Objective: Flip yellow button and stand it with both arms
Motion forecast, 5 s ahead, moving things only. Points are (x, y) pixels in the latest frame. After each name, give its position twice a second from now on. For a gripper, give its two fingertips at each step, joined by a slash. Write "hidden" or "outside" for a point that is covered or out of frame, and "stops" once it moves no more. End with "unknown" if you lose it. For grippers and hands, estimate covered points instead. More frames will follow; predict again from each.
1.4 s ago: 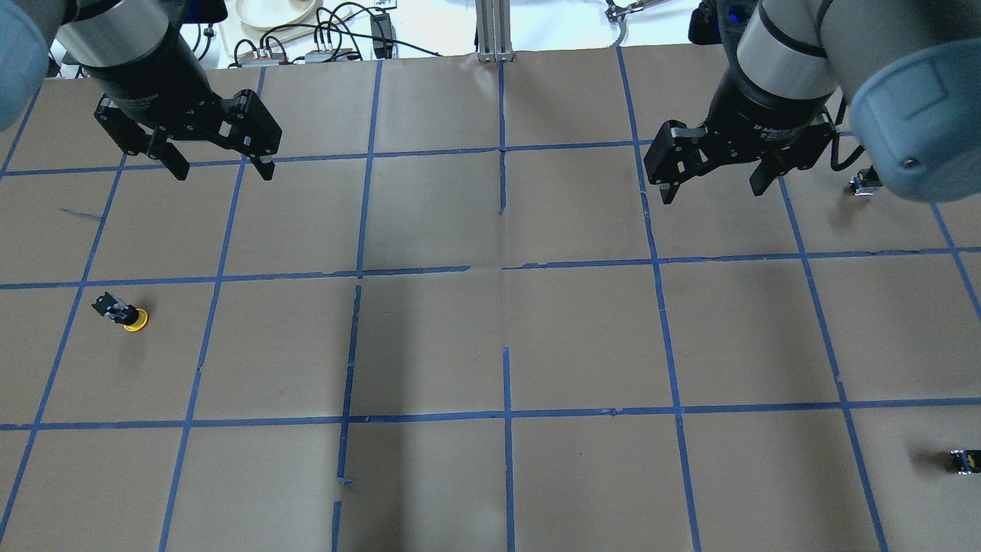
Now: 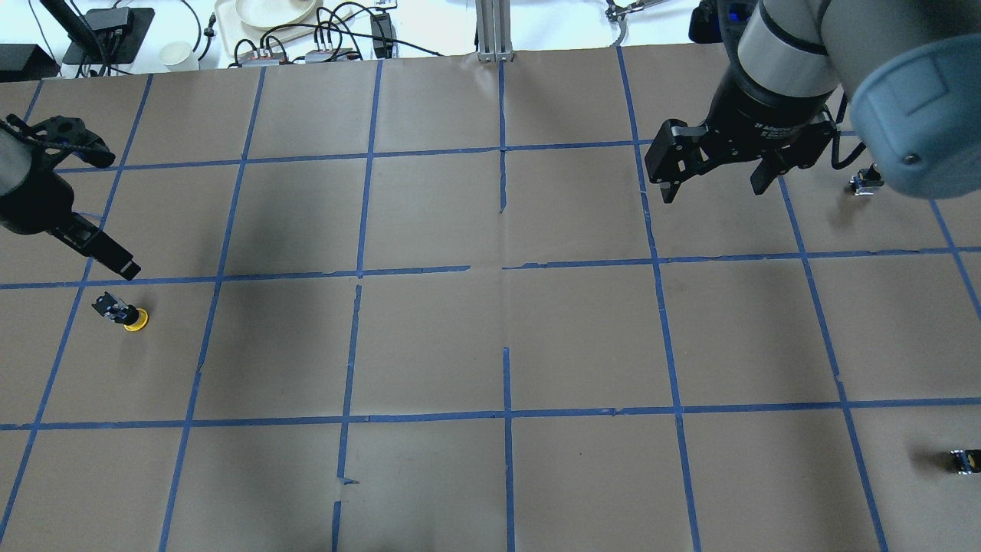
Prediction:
yellow push button: (121, 313) (121, 313) (121, 313) (121, 313) (121, 313) (125, 305) (135, 284) (247, 250) (359, 217) (449, 186) (480, 159)
robot's left gripper: (87, 246)/(131, 273) (78, 270)/(113, 303) (88, 290)/(118, 322) (92, 287)/(123, 319) (98, 292)/(126, 321) (105, 297)/(119, 311) (127, 268)/(141, 283) (232, 242)/(247, 252) (347, 218)/(363, 216) (440, 178)/(453, 159) (486, 130)/(492, 99)
robot's right gripper: (670, 198)/(754, 190) (670, 198)/(754, 190) (670, 199)/(754, 190) (670, 199)/(754, 190) (670, 199)/(753, 191) (670, 199)/(754, 190) (670, 198)/(753, 190) (670, 197)/(753, 189) (670, 197)/(754, 188) (670, 190)/(753, 185) (648, 147)/(716, 176)

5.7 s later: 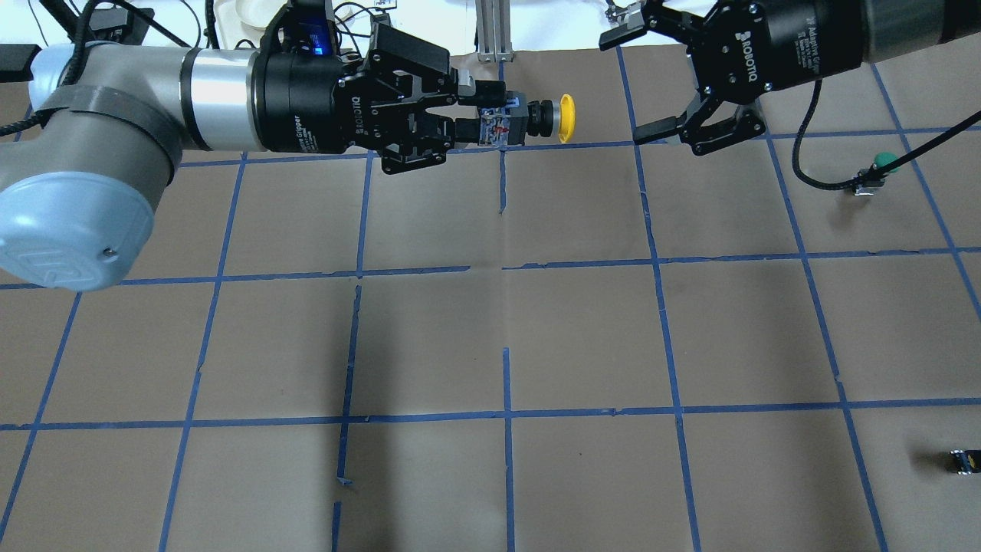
yellow push button: (526, 120) (528, 115) (529, 107) (529, 107) (530, 107) (530, 107) (546, 110) (608, 131) (692, 195) (776, 259) (832, 289)
robot's left gripper: (504, 129)/(510, 96) (506, 120)/(511, 85) (507, 119)/(512, 84) (507, 119)/(512, 84) (508, 119)/(513, 84) (510, 117)/(514, 81) (496, 136)/(505, 57) (470, 140)/(483, 61) (405, 164)/(436, 112) (320, 184)/(374, 155) (235, 194)/(304, 179)
robot's right gripper: (601, 41)/(630, 135) (587, 68)/(616, 170) (568, 54)/(591, 157) (547, 62)/(571, 162) (534, 78)/(556, 158) (534, 95)/(547, 141) (537, 91)/(550, 137) (616, 112)/(634, 150) (710, 202)/(739, 211) (791, 258)/(813, 238) (836, 302)/(843, 270)

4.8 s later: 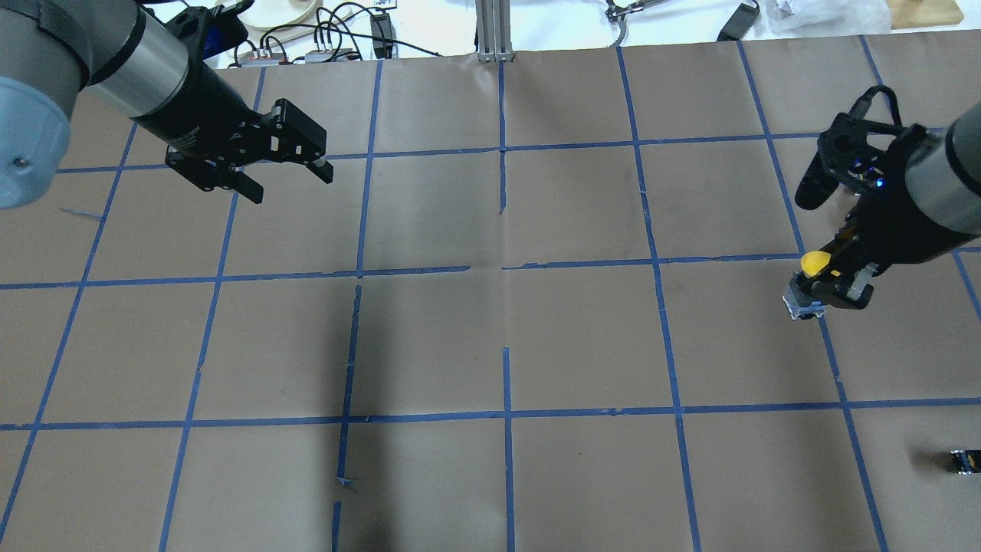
yellow push button: (808, 287) (861, 292) (915, 298) (952, 302) (945, 304) (936, 307) (927, 316) stops
robot's left gripper: (271, 195)/(334, 175) (213, 179)/(287, 166) (231, 158)/(311, 157) (226, 168)/(304, 173) (198, 186)/(277, 188) (193, 184)/(273, 186) (190, 174)/(271, 177) stops
robot's right gripper: (812, 288)/(826, 259) (885, 309)/(883, 276) (955, 314)/(943, 282) (972, 311)/(955, 283) (964, 308)/(945, 285) (952, 315)/(933, 293) (952, 320)/(929, 291) outside/(966, 237) outside (935, 133)/(918, 61) (778, 134)/(801, 73)

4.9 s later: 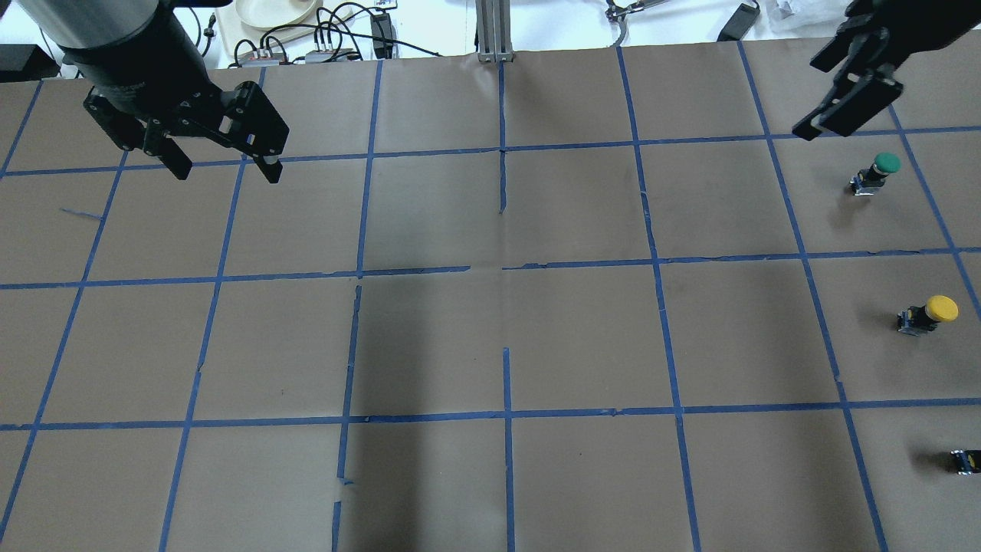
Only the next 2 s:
robot's right gripper: (805, 132)/(821, 67) (697, 154)/(753, 106) (671, 151)/(755, 134) (648, 148)/(737, 157) (647, 167)/(736, 173)

